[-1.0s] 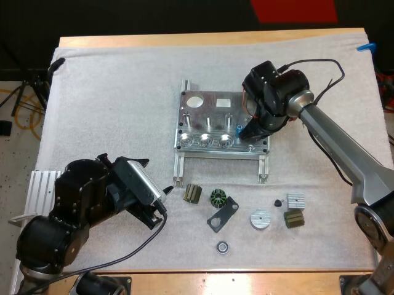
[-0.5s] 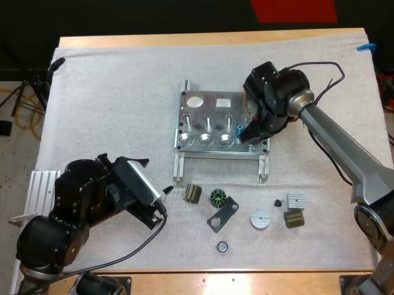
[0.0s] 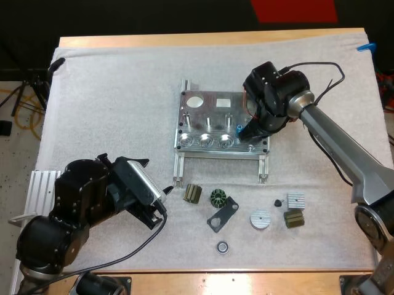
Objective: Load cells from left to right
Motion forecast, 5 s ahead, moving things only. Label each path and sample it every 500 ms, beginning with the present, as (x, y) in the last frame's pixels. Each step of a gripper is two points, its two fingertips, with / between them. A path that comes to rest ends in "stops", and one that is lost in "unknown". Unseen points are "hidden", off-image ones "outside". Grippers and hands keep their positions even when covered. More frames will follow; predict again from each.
robot's left gripper: (149, 162)/(173, 184) (149, 162)/(173, 184) (149, 162)/(173, 184) (149, 162)/(173, 184) (146, 117)/(173, 134) (98, 101)/(129, 109) (92, 104)/(124, 112) (80, 130)/(116, 140) (78, 198)/(115, 210) (87, 235)/(122, 245) (87, 219)/(121, 229)
robot's right gripper: (261, 132)/(267, 126) (261, 132)/(267, 126) (254, 135)/(270, 119) (252, 119)/(269, 103) (253, 96)/(272, 79) (315, 71)/(340, 58) (361, 60)/(393, 47) (374, 93)/outside (385, 161)/outside outside outside

